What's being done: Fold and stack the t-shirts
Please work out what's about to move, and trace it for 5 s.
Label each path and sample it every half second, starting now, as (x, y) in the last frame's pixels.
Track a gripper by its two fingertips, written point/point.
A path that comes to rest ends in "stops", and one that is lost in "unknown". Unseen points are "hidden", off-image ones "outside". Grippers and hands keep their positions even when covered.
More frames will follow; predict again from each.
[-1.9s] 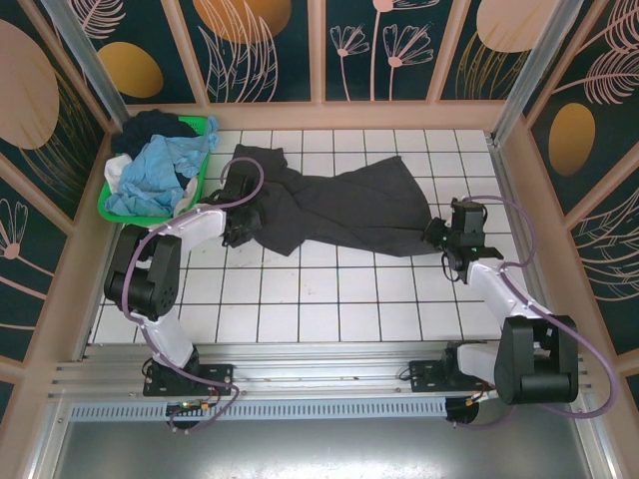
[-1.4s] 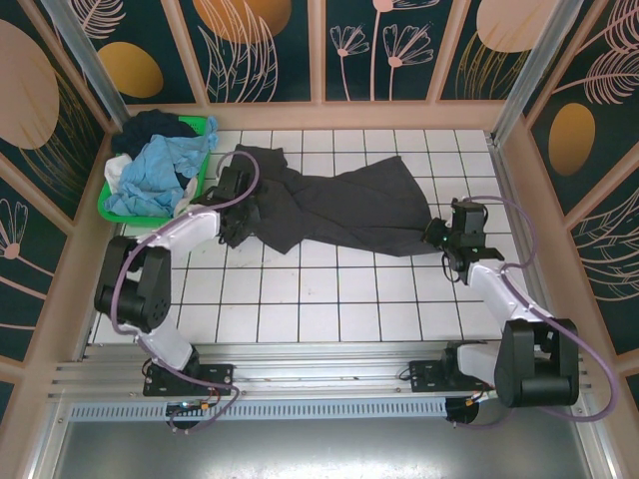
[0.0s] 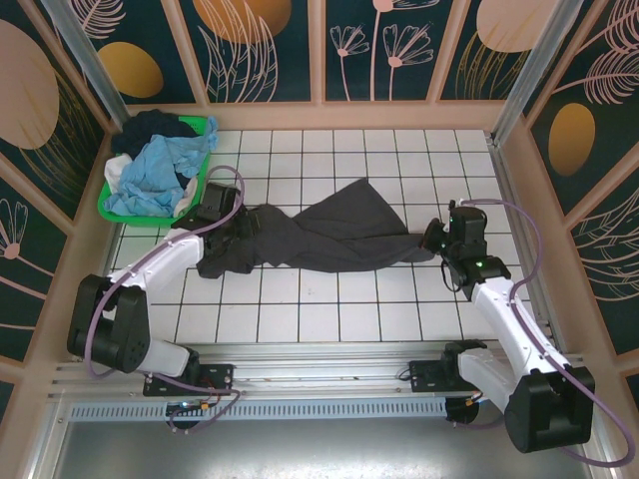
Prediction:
dark gray t-shirt: (321, 234) (321, 234) (321, 234) (330, 223) (340, 211) (333, 194) (305, 164) (308, 178) (332, 147) (335, 151) (331, 204)
left gripper: (258, 222)/(255, 229) (258, 221)/(255, 228) (255, 216)/(252, 222) (233, 168)/(230, 174) (210, 117)/(207, 123) (178, 88)/(176, 94) (126, 75)/(123, 80) (123, 74)/(119, 78) (170, 39)/(166, 44) (202, 109)/(200, 114) (219, 230)/(219, 236)
right gripper: (420, 242)/(421, 246) (421, 239)/(422, 244) (421, 239)/(422, 244) (438, 196)/(437, 201) (455, 149)/(454, 155) (472, 123)/(470, 129) (493, 112)/(490, 118) (494, 115)/(491, 121) (493, 73)/(490, 79) (471, 135)/(469, 140) (438, 250)/(437, 256)

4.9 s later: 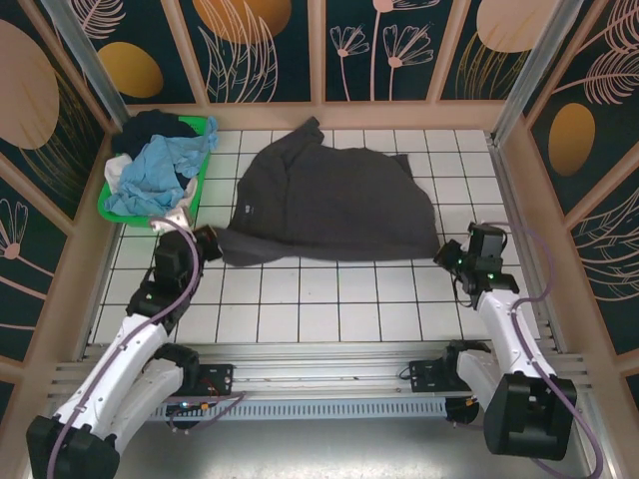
dark gray t-shirt: (330, 202) (335, 211) (336, 219) (333, 223) (329, 228) stops
left gripper: (217, 230)/(216, 235) (226, 231)/(230, 241) (234, 231)/(239, 244) (241, 229)/(240, 242) (248, 228)/(242, 241) (245, 237)/(239, 251) (237, 253)/(234, 269) (229, 269)/(229, 286) (231, 272)/(231, 284) (234, 274)/(233, 280) (231, 265)/(231, 270)
right gripper: (436, 254)/(435, 259) (447, 231)/(443, 242) (445, 213)/(441, 226) (431, 200)/(428, 213) (416, 188)/(415, 200) (416, 201)/(415, 213) (419, 226)/(421, 239) (423, 252)/(426, 266) (427, 264)/(430, 274) (432, 278)/(434, 283) (434, 268)/(436, 273)

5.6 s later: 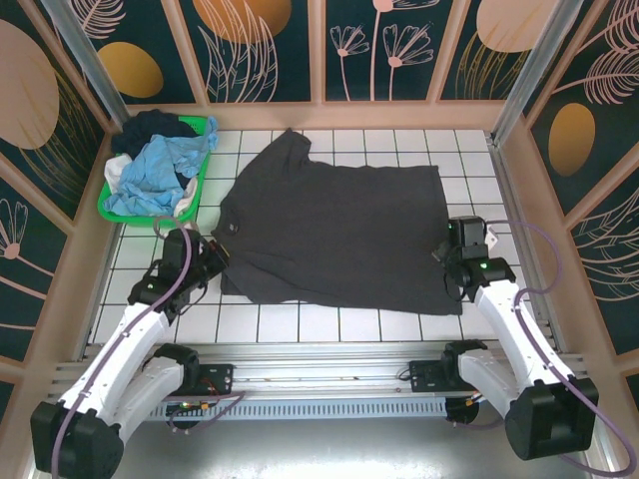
dark gray t-shirt: (332, 233) (332, 233) (332, 232) (330, 227) (329, 222) (329, 222) (329, 221) (329, 218) (329, 212) stops
left gripper: (226, 250)/(228, 255) (226, 253)/(228, 258) (228, 249)/(230, 254) (232, 241)/(233, 246) (236, 242)/(235, 249) (235, 249)/(233, 259) (232, 248)/(231, 254) (220, 239)/(221, 244) (226, 210)/(228, 215) (234, 191)/(235, 196) (218, 222)/(220, 227)
right gripper: (435, 252)/(437, 257) (428, 273)/(433, 283) (427, 280)/(431, 288) (426, 269)/(429, 274) (422, 252)/(425, 257) (421, 256)/(424, 261) (423, 256)/(426, 261) (427, 255)/(429, 260) (428, 239)/(430, 244) (425, 224)/(427, 229) (425, 249)/(427, 254)

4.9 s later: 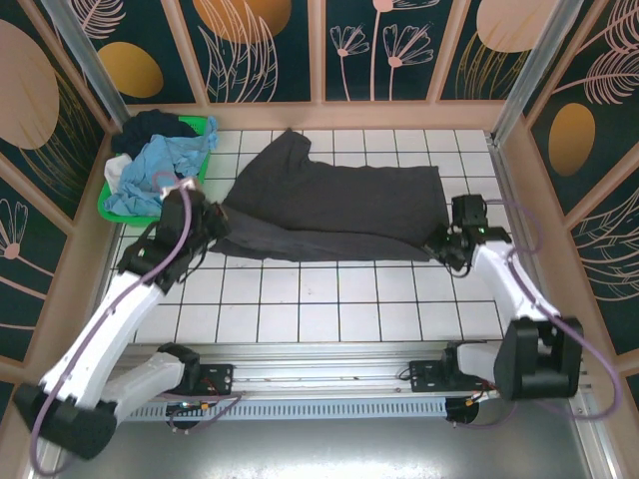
dark gray t-shirt: (329, 208) (329, 224) (325, 223) (322, 222) (321, 222) (323, 215) (323, 213) stops
left gripper: (223, 209)/(225, 215) (206, 257)/(208, 262) (203, 256)/(205, 262) (200, 255)/(202, 260) (234, 213)/(233, 219) (244, 190)/(243, 195) (252, 182)/(248, 191) (253, 195)/(248, 207) (257, 229)/(250, 241) (257, 238)/(250, 249) (251, 236)/(245, 247)
right gripper: (424, 244)/(426, 249) (428, 262)/(430, 267) (432, 259)/(434, 264) (436, 255)/(438, 260) (434, 254)/(436, 259) (429, 234)/(431, 239) (431, 223)/(434, 232) (411, 227)/(414, 239) (416, 217)/(419, 228) (410, 231)/(413, 243) (417, 247)/(419, 259)

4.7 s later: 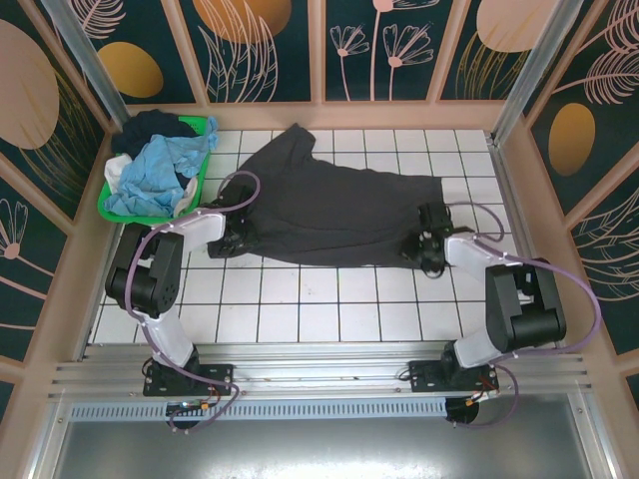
left gripper: (257, 235)/(250, 245) (247, 237)/(242, 247) (249, 237)/(244, 247) (251, 216)/(247, 226) (254, 202)/(250, 212) (261, 203)/(257, 213) (268, 204)/(264, 214) (271, 204)/(267, 214) (267, 206)/(264, 214) (270, 203)/(267, 209) (289, 180)/(286, 186)
right gripper: (402, 244)/(404, 256) (426, 249)/(429, 261) (432, 255)/(436, 266) (429, 239)/(433, 250) (426, 231)/(430, 242) (422, 246)/(426, 257) (419, 255)/(422, 264) (417, 257)/(420, 265) (417, 257)/(420, 265) (415, 258)/(418, 266) (411, 258)/(414, 266)

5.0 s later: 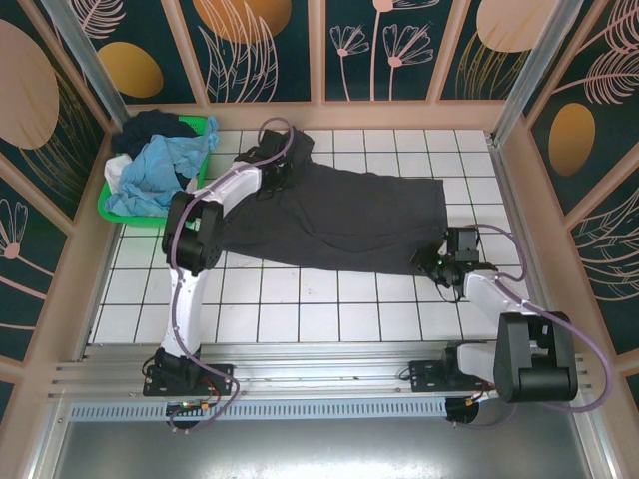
left gripper: (291, 177)/(288, 183) (265, 222)/(259, 232) (247, 244)/(241, 253) (240, 249)/(236, 258) (236, 253)/(233, 260) (230, 252)/(228, 258) (240, 239)/(237, 248) (290, 218)/(284, 230) (300, 209)/(295, 221) (298, 221)/(293, 232) (301, 213)/(296, 223)
right gripper: (411, 258)/(414, 266) (409, 255)/(412, 264) (416, 252)/(419, 261) (421, 252)/(424, 260) (422, 254)/(425, 262) (422, 254)/(425, 262) (412, 241)/(413, 253) (416, 249)/(418, 260) (421, 254)/(424, 262) stops

